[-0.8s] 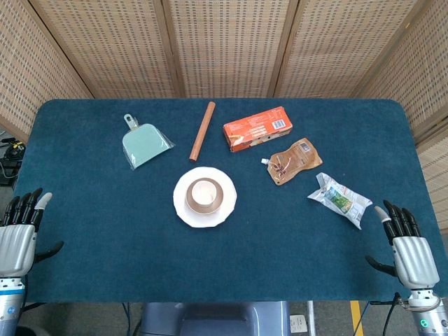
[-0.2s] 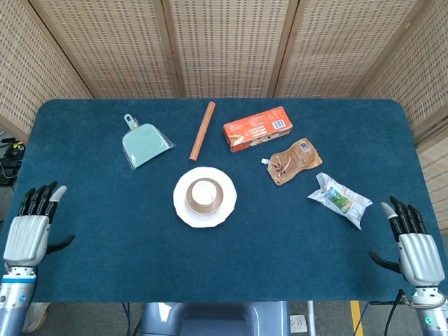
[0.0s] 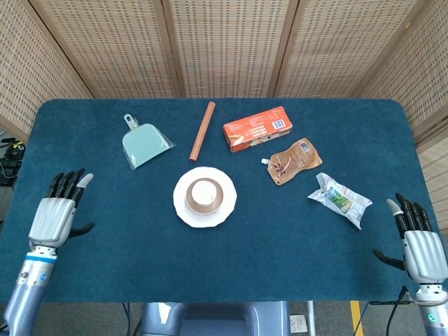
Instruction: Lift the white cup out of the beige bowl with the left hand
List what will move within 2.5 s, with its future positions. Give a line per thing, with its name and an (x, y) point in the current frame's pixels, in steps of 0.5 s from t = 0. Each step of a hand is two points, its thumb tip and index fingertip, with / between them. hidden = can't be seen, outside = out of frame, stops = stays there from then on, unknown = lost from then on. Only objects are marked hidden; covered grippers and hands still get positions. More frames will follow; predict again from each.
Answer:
white cup: (204, 192) (204, 192) (204, 192) (203, 190) (174, 176) (146, 185)
left robot hand: (94, 224)/(92, 175) (158, 202)/(172, 162) (199, 206)/(215, 173) (200, 201)/(213, 173) (172, 188)/(183, 158) (145, 195)/(153, 167)
right robot hand: (373, 250)/(388, 200) (384, 245)/(401, 195) (398, 239)/(421, 190) (398, 239)/(422, 190) (395, 240)/(418, 192) (390, 242)/(409, 193)

